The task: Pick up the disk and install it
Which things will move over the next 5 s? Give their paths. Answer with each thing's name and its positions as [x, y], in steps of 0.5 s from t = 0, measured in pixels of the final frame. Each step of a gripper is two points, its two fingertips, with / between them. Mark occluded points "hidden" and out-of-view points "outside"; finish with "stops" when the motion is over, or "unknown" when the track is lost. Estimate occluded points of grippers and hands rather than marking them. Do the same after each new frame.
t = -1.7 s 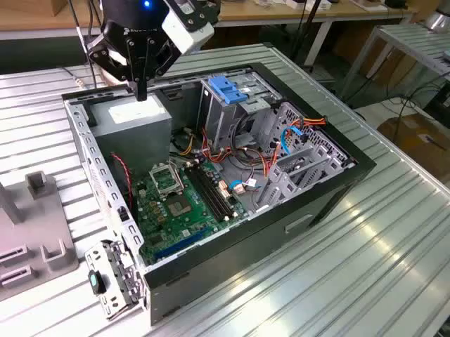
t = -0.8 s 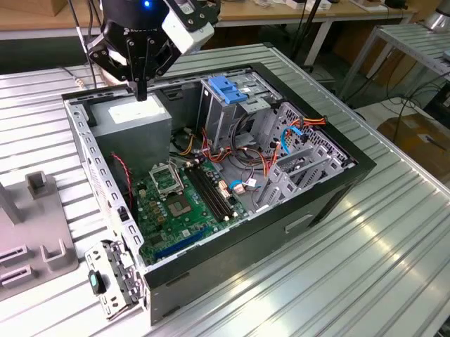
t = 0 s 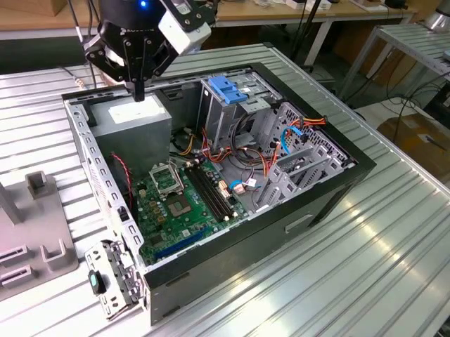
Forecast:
gripper: [142, 101]/[141, 101] [139, 101]/[139, 101] [138, 102]/[138, 102] [138, 102]/[137, 102] [137, 102]/[137, 102] [131, 103]/[131, 103] [127, 104]/[127, 104] [124, 105]/[124, 105] [123, 105]/[123, 105] stops

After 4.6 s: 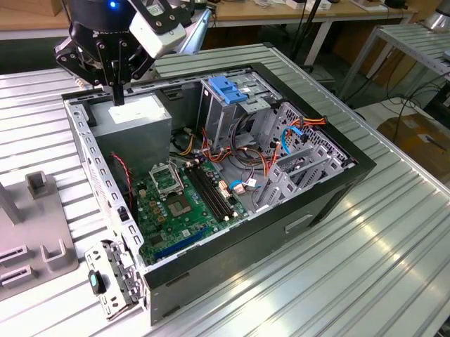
gripper: [121, 105]/[121, 105] [121, 105]/[120, 105] [121, 105]/[120, 105] [120, 106]/[119, 106] [117, 106]/[117, 106] [116, 106]/[116, 106] [114, 107]/[114, 107] [114, 107]/[114, 107] [114, 107]/[114, 107] [112, 107]/[111, 107] [107, 108]/[107, 108]

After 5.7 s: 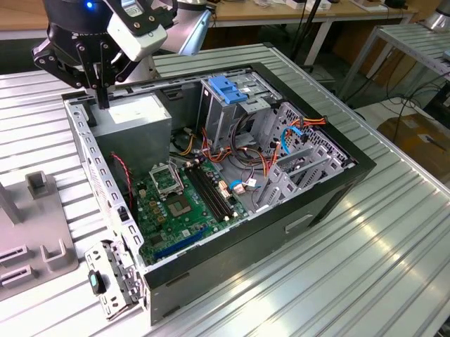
gripper: [106, 108]/[106, 109] [106, 108]/[106, 109] [105, 109]/[105, 109] [101, 110]/[100, 110] [94, 111]/[94, 111] [93, 111]/[92, 112] [92, 111]/[92, 112] [92, 112]/[92, 112] [87, 113]/[87, 113] [80, 114]/[79, 114] [76, 115]/[76, 115]

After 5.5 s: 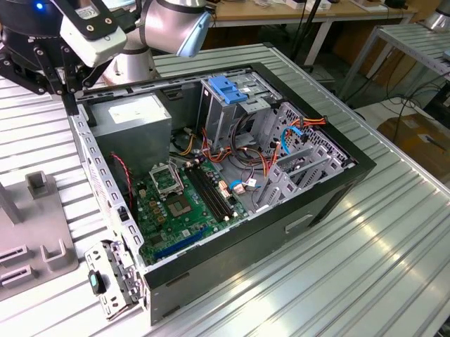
gripper: [76, 115]/[75, 115] [67, 117]/[67, 117] [59, 119]/[58, 119] [52, 121]/[51, 121] [45, 122]/[45, 122] [39, 123]/[38, 124] [35, 124]/[34, 124] [31, 125]/[31, 125] stops

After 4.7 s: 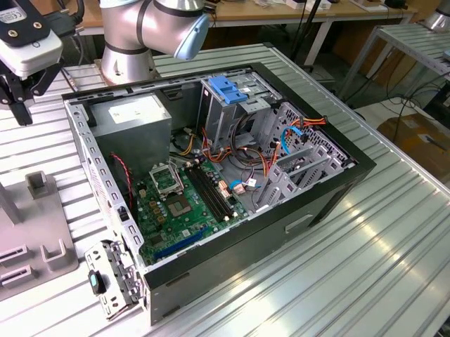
gripper: [30, 125]/[30, 125] [28, 126]/[28, 126] [22, 127]/[22, 127] [17, 128]/[16, 128] [13, 129]/[13, 129] [9, 130]/[8, 131] [3, 132]/[3, 132] [3, 132]/[2, 132] [1, 129]/[1, 129] outside outside

